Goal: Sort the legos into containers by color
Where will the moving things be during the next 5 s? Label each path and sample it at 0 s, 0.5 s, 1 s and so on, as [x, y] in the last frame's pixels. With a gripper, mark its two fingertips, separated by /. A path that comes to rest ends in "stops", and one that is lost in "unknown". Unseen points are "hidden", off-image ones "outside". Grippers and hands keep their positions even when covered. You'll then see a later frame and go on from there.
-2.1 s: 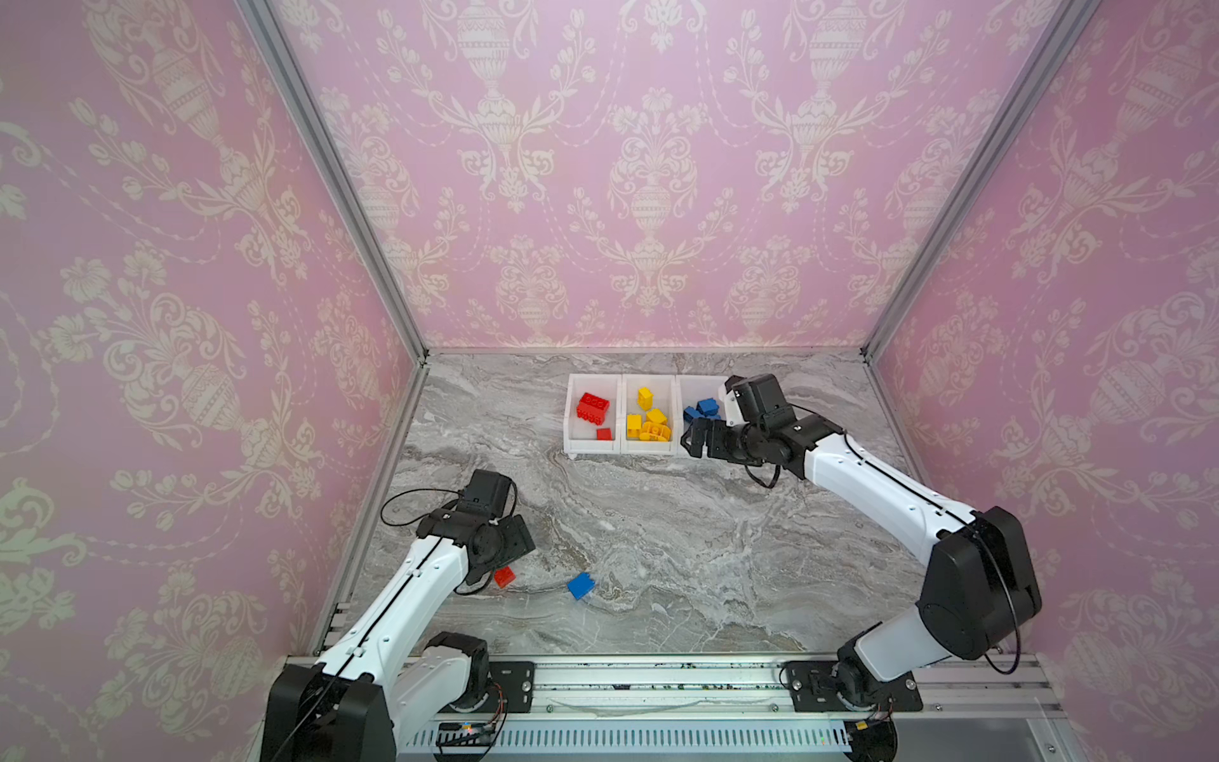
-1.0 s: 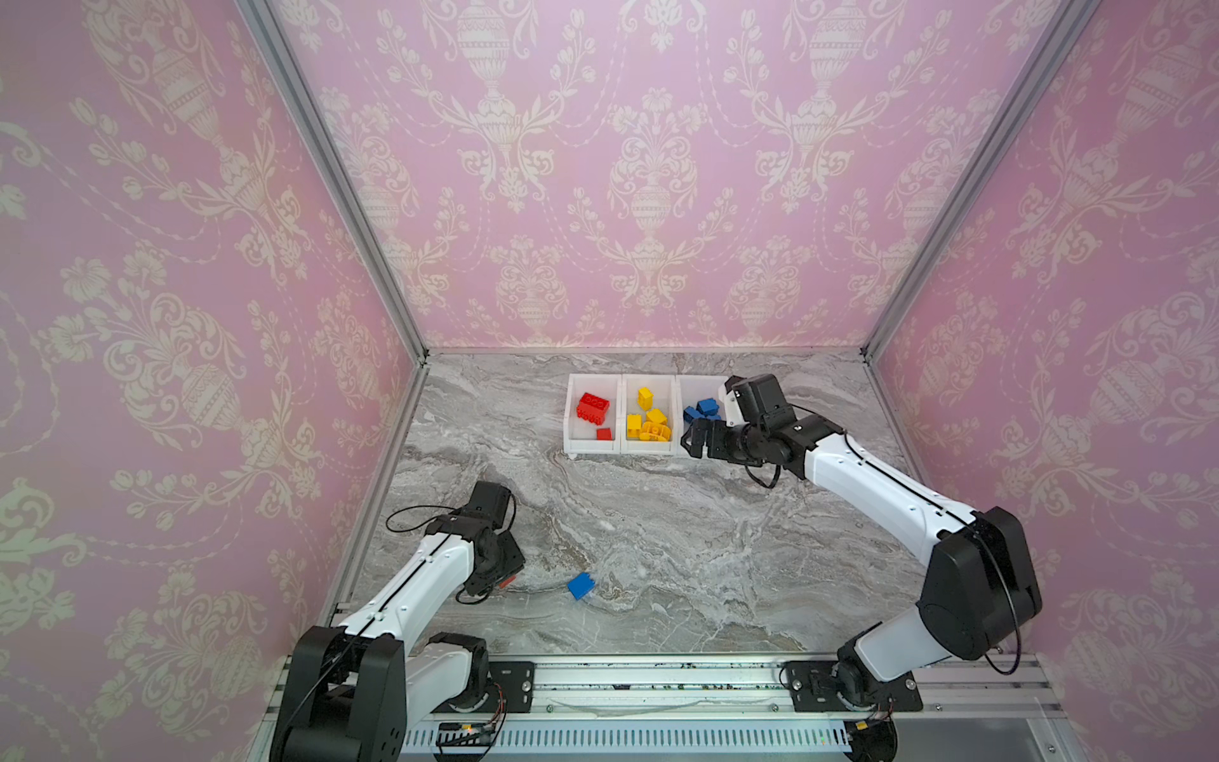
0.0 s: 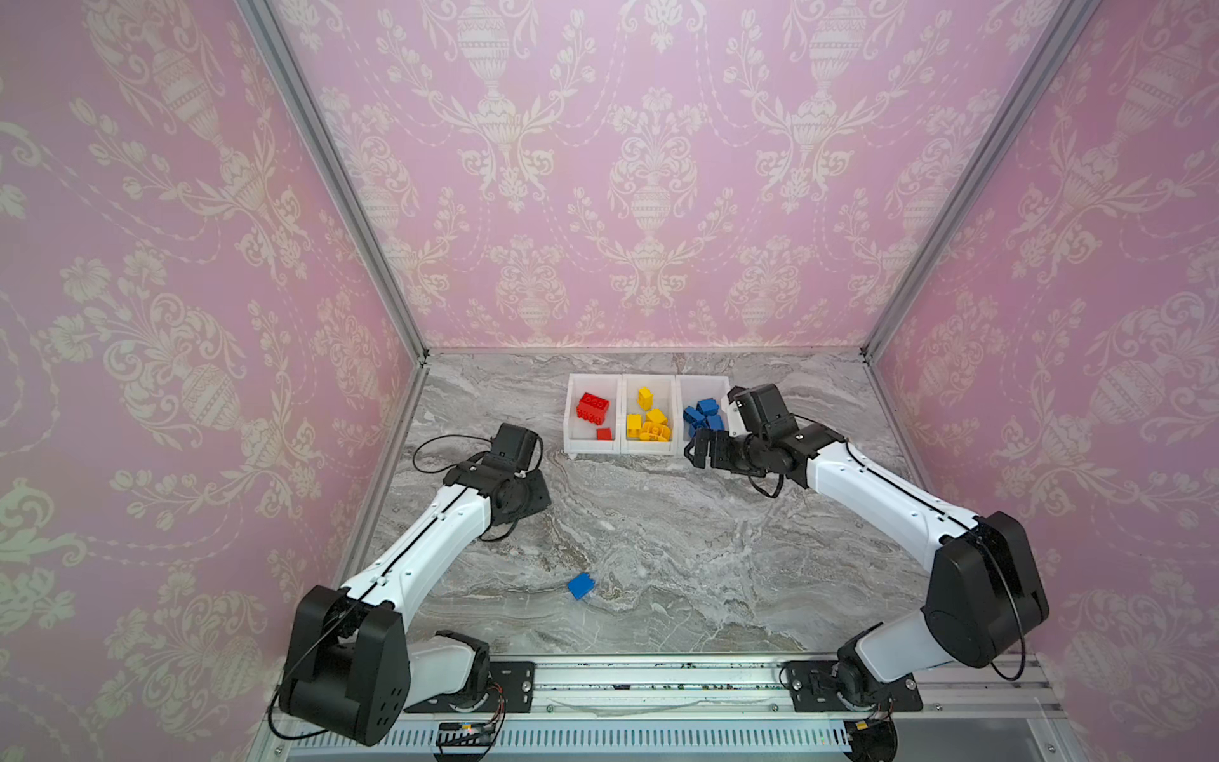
robot's left gripper: [524, 505]/[539, 499] [568, 432]/[583, 431] [585, 415]/[600, 415] [579, 411]/[608, 413] [581, 416]/[611, 418] [570, 461]/[603, 460] [558, 531]/[600, 524] [551, 580]/[593, 563] [553, 599]/[592, 577] [566, 589]/[600, 571] [565, 593]/[597, 577]

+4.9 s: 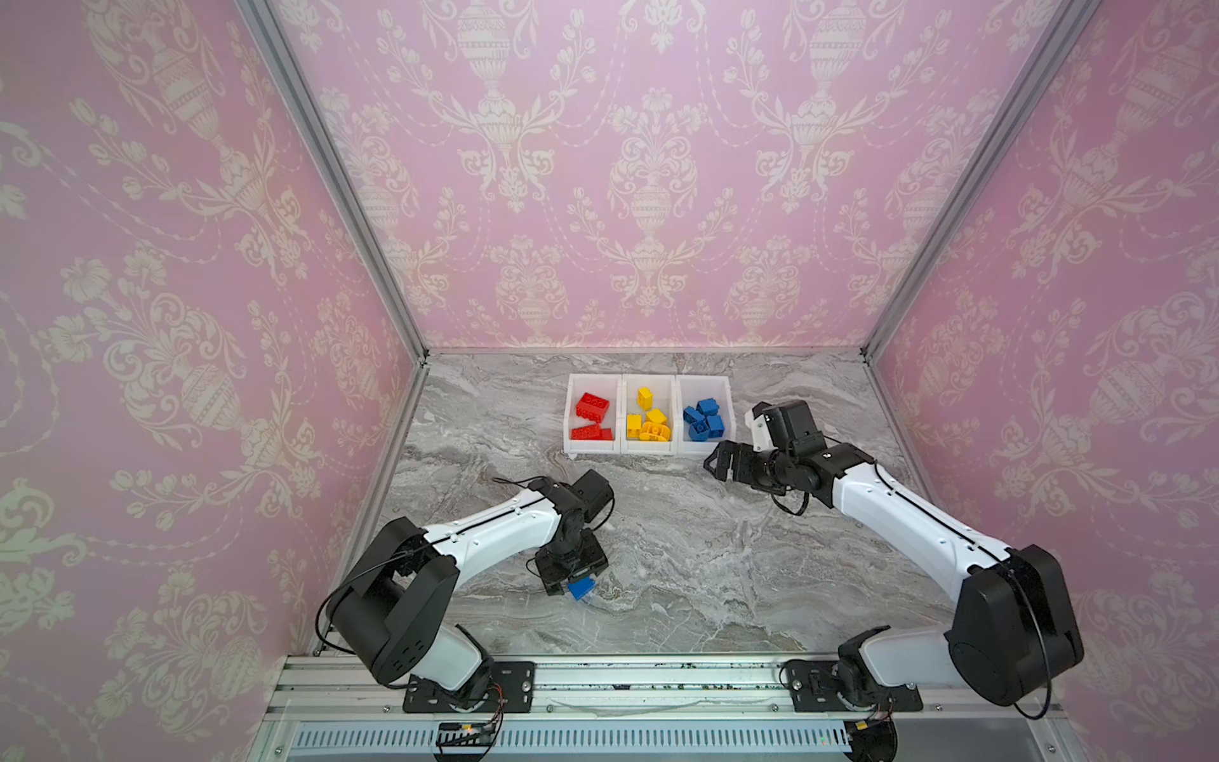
blue lego brick: [581, 585] [581, 585] [578, 586] [582, 572] hidden hidden hidden hidden hidden hidden [689, 404]
robot's left gripper: [563, 592]/[595, 576] [568, 594]/[597, 578] [568, 596]/[592, 583] [569, 592]/[590, 581] [592, 529]/[613, 521] [642, 447]/[663, 444] [674, 406]/[695, 407] [695, 388]/[715, 391] [688, 385]/[712, 389] [685, 389]/[718, 396] [659, 380]/[701, 389]
robot's right gripper: [705, 464]/[745, 475] [707, 462]/[746, 474] [707, 464]/[747, 476] [708, 464]/[747, 476] [715, 472]/[754, 486] [725, 478]/[764, 495] [728, 474]/[765, 493] [730, 476]/[768, 494] [730, 476]/[768, 494] [730, 475]/[768, 494] [732, 467]/[771, 482]

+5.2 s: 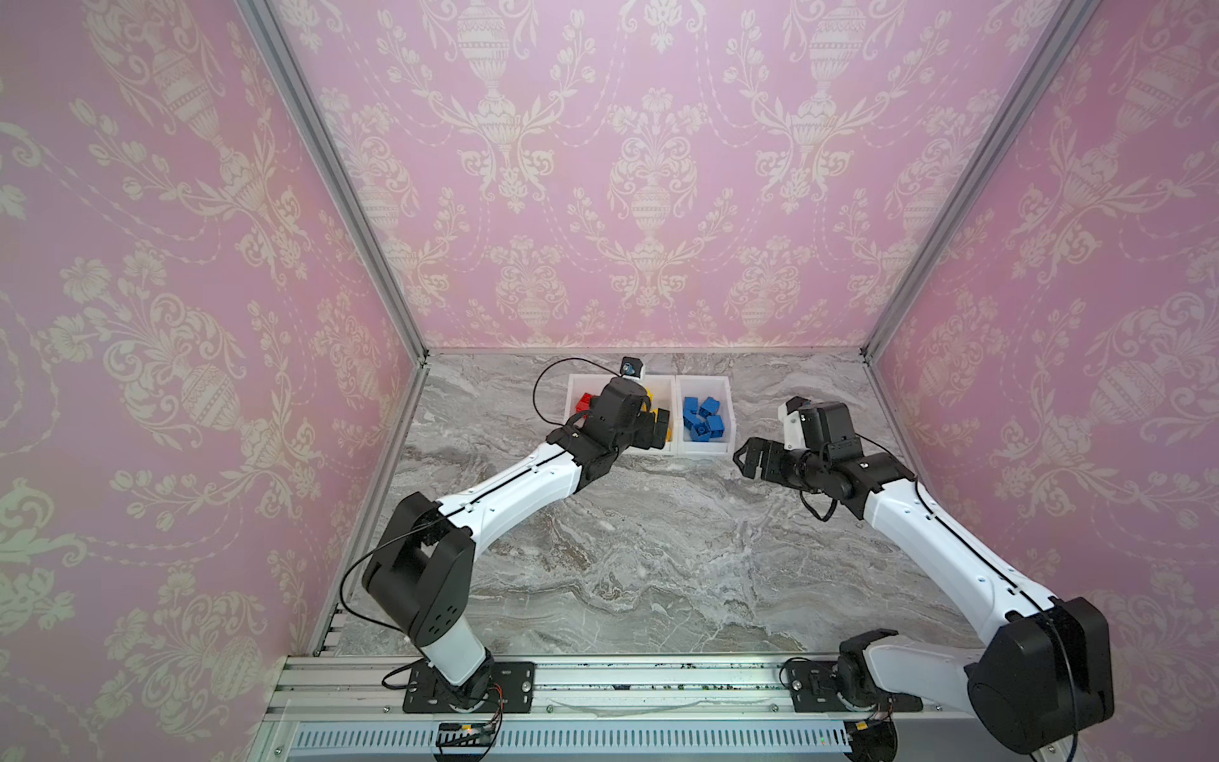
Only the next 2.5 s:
robot's left gripper: [615, 405]/[662, 414] [509, 434]/[559, 433] [461, 459]/[511, 452] [447, 470]/[495, 460] stops
robot's right gripper: [735, 457]/[777, 467] [748, 440]/[796, 441] [770, 447]/[818, 446] stops

